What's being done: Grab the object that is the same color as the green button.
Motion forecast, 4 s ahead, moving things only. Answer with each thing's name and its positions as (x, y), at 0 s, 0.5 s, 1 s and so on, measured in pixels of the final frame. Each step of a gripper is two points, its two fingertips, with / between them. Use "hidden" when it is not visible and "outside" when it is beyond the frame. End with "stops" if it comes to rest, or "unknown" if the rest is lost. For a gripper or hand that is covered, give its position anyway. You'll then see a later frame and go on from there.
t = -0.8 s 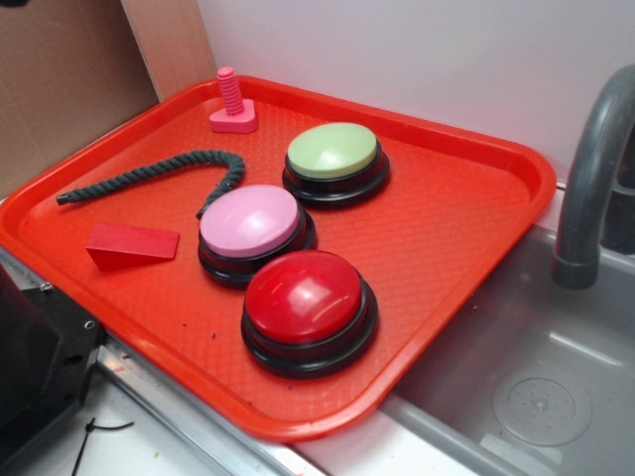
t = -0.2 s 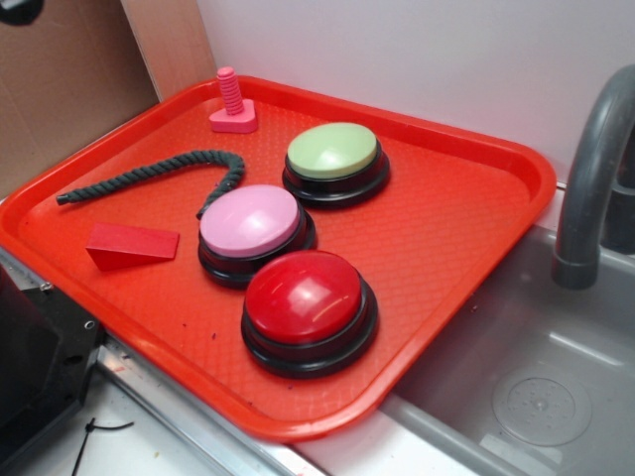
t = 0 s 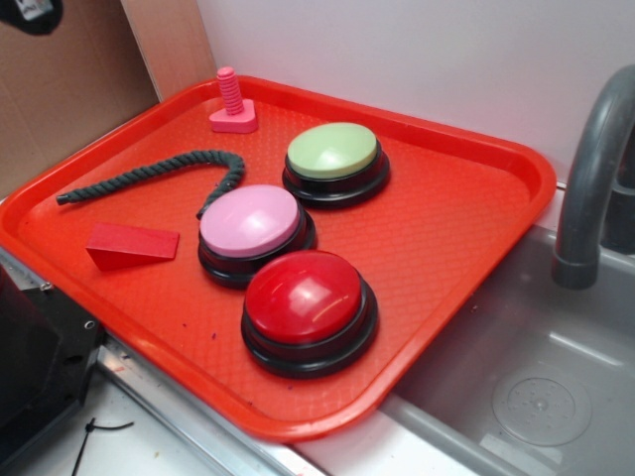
dark green rope: (171, 165) (171, 165) (171, 165) (171, 165) (171, 165) (171, 165) (171, 165) (158, 134) (151, 115)
robot's right gripper: (13, 8)/(57, 28) (71, 48)/(95, 77) (117, 102)/(141, 128) (160, 141)/(184, 168) (174, 157)/(196, 186) (182, 164)/(196, 181) (181, 167)/(190, 177) (163, 162)/(172, 169) (130, 83)/(143, 88)

